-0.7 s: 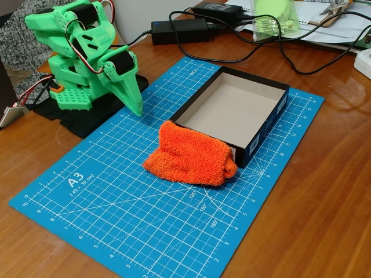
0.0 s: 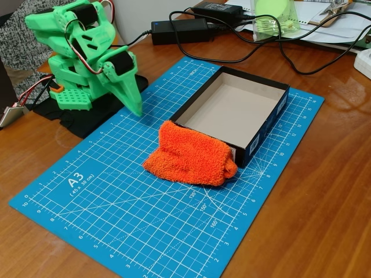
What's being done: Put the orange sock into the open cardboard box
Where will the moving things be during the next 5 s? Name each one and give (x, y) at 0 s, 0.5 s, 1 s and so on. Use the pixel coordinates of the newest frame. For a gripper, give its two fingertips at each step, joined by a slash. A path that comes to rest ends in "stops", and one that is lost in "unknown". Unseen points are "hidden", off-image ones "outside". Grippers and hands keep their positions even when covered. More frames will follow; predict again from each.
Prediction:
orange sock: (191, 155) (191, 155) (191, 155) (191, 155) (190, 161) (189, 169) (198, 126) (209, 87) (218, 62) (227, 73) (236, 111)
gripper: (141, 116)/(141, 116) (147, 106)/(147, 106) (167, 124)/(191, 112) (161, 138)/(179, 121) (168, 172)/(187, 154) (178, 174)/(179, 173) (184, 118)/(186, 117) (181, 78)/(182, 78) (211, 49)/(212, 48) (219, 54)/(228, 50) (206, 56)/(212, 53)

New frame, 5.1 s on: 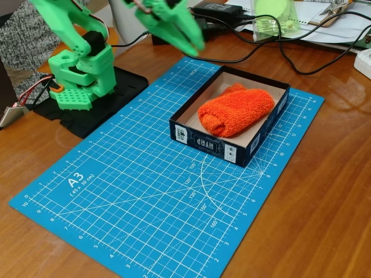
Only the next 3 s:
gripper: (198, 57)/(202, 54) (145, 97)/(146, 97) (147, 107)/(147, 107) (148, 111)/(148, 111) stops

